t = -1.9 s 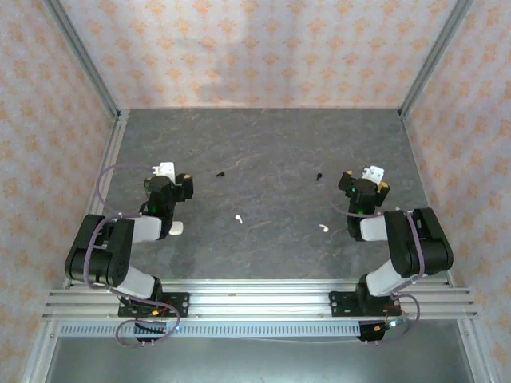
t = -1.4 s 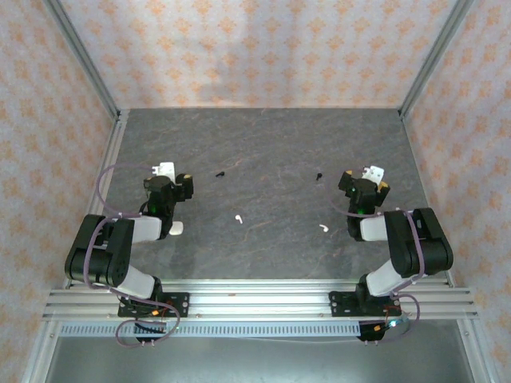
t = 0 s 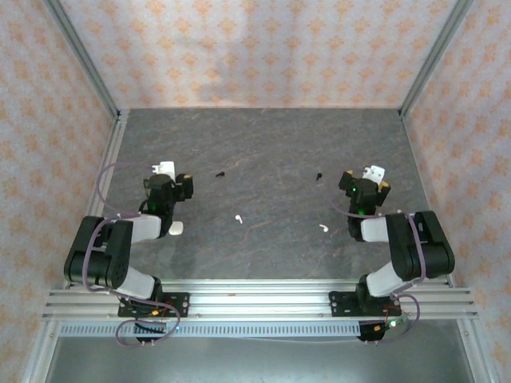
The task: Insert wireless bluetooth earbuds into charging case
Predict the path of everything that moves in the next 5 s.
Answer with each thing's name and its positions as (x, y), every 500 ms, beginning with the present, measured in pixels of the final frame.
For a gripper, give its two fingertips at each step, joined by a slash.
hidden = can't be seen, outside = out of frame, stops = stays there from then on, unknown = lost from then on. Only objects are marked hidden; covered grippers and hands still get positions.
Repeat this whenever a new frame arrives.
white charging case: (176, 228) (176, 228) (176, 228) (176, 228) (176, 228) hidden hidden (244, 207) (243, 209) (241, 211) (237, 211)
robot's left gripper: (156, 176)/(184, 176) (130, 176)/(162, 168) (152, 223)/(179, 216) (163, 233)/(183, 231) (165, 227)/(184, 227) (168, 227)/(183, 227) (182, 218)/(192, 220) (236, 206)/(243, 215) (242, 203)/(247, 215) (243, 205)/(248, 216) (237, 209)/(242, 220)
robot's right gripper: (348, 175)/(377, 178) (342, 158)/(372, 162) (300, 198)/(327, 199) (289, 221)/(315, 221) (281, 211)/(307, 211) (284, 214)/(310, 214) (287, 221)/(314, 220) (273, 209)/(293, 210) (256, 215)/(271, 217) (243, 216)/(256, 216) (236, 216)/(239, 216)

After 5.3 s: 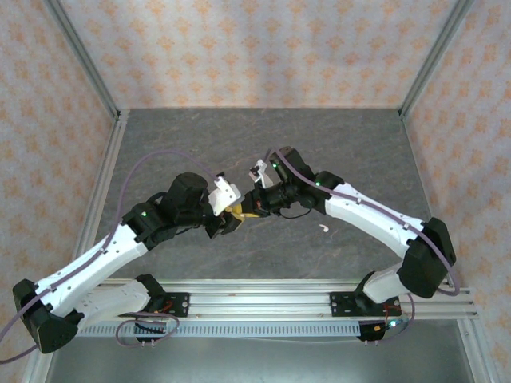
white charging case: (235, 211) (274, 199) (279, 179) (271, 167) (271, 164) (272, 171) (272, 178) (272, 185) stops
robot's left gripper: (235, 207)/(241, 217) (226, 171)/(248, 183) (242, 182)/(260, 183) (259, 171)/(266, 167) (267, 163)/(269, 160) (265, 164)/(266, 163) (258, 176)/(260, 177) (268, 182)/(269, 182) (269, 181)/(270, 181) (267, 182)/(273, 186) (271, 189)/(272, 189)
robot's right gripper: (237, 214)/(238, 214) (273, 199)/(274, 200) (280, 181)/(280, 182) (272, 171)/(272, 171) (273, 169)/(273, 169) (272, 169)/(274, 171) (275, 174)/(280, 173) (275, 186)/(280, 184) stops

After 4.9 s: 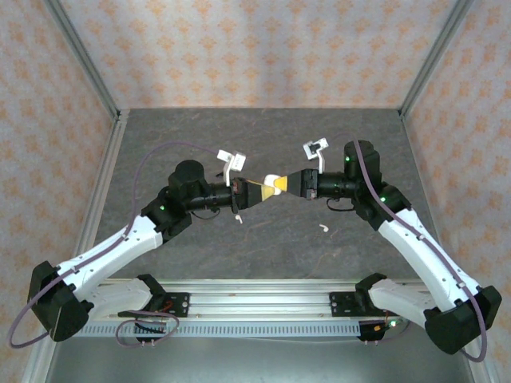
white charging case: (272, 184) (268, 190) (262, 198) (260, 198) (259, 197) (258, 196) (257, 196) (256, 195) (255, 195) (253, 195) (244, 202)
robot's left gripper: (271, 188)/(272, 189) (267, 194)/(267, 195) (257, 202)/(258, 202) (257, 203)/(257, 203) (255, 204)/(255, 204) (255, 201)/(255, 201) (256, 197)/(258, 200) (257, 195)/(260, 200) (255, 197)/(256, 197) (254, 198)/(255, 199) (246, 202)/(246, 203)
robot's right gripper: (277, 187)/(278, 186) (276, 195)/(278, 192) (274, 193)/(280, 189) (266, 198)/(271, 191) (260, 201)/(265, 195) (258, 195)/(260, 193) (259, 193)/(260, 191) (258, 194)/(259, 193) (257, 198)/(260, 191) (256, 199)/(260, 192) (264, 183)/(273, 179)

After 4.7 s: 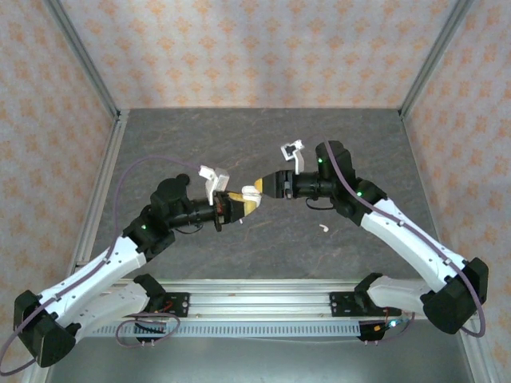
white charging case: (252, 196) (239, 205) (215, 215) (197, 223) (200, 223) (200, 223) (200, 223) (200, 223) (213, 215) (225, 207) (234, 201)
white earbud: (239, 219) (239, 219) (239, 219) (239, 219) (239, 219) (239, 219) (240, 219) (243, 221) (245, 210) (247, 199) (246, 193)
robot's left gripper: (252, 200)/(253, 201) (239, 209)/(240, 210) (209, 222)/(210, 224) (197, 228)/(199, 230) (200, 228)/(201, 230) (200, 228)/(202, 230) (200, 228)/(202, 230) (201, 228)/(202, 230) (206, 224)/(207, 226) (224, 212)/(225, 214) (236, 204)/(237, 206)
robot's right gripper: (256, 190)/(262, 184) (269, 183)/(280, 181) (244, 213)/(255, 210) (228, 222)/(238, 216) (232, 223)/(241, 218) (232, 222)/(239, 218) (234, 221)/(238, 219) (239, 220)/(241, 219) (247, 191)/(248, 190) (258, 176)/(259, 175) (242, 188)/(243, 188)

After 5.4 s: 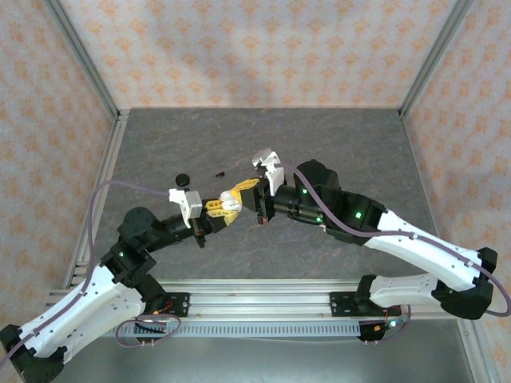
white earbud: (235, 201) (230, 202) (227, 204) (227, 206) (228, 207) (228, 203) (226, 202) (224, 204) stops
robot's right gripper: (234, 194)/(234, 193) (229, 195)/(230, 195) (225, 197)/(226, 196) (226, 200)/(226, 199) (226, 200)/(227, 199) (230, 194)/(230, 194) (225, 199)/(225, 198) (222, 200)/(222, 199) (224, 198)/(224, 198) (221, 201)/(222, 200) (222, 202)/(222, 202)

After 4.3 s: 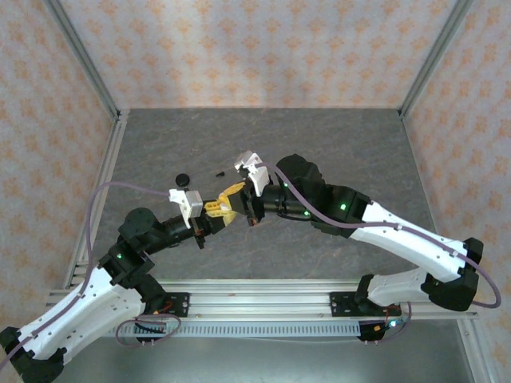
white charging case: (228, 203) (228, 203) (228, 204) (228, 204) (227, 201) (229, 199) (233, 199) (240, 201) (246, 202) (253, 197) (252, 194)
white earbud: (224, 205) (225, 206) (225, 207) (225, 207) hidden hidden (232, 201) (236, 202) (243, 203) (250, 198) (249, 196)
robot's left gripper: (231, 206)/(231, 207) (231, 207)/(232, 209) (230, 207)/(231, 209) (230, 207)/(231, 209) (231, 206)/(232, 208) (229, 204)/(230, 206) (231, 203)/(232, 205) (242, 205)/(243, 206) (246, 205)/(247, 207) (255, 199)/(256, 201) (253, 198)/(254, 200)
robot's right gripper: (223, 201)/(223, 200) (221, 202)/(221, 201) (223, 202)/(223, 202) (225, 205)/(225, 205) (221, 212)/(226, 202) (224, 207)/(234, 192) (261, 182)/(275, 175) (314, 218)/(326, 220) (316, 236)/(327, 240) (327, 227)/(333, 231) (323, 221)/(324, 221)

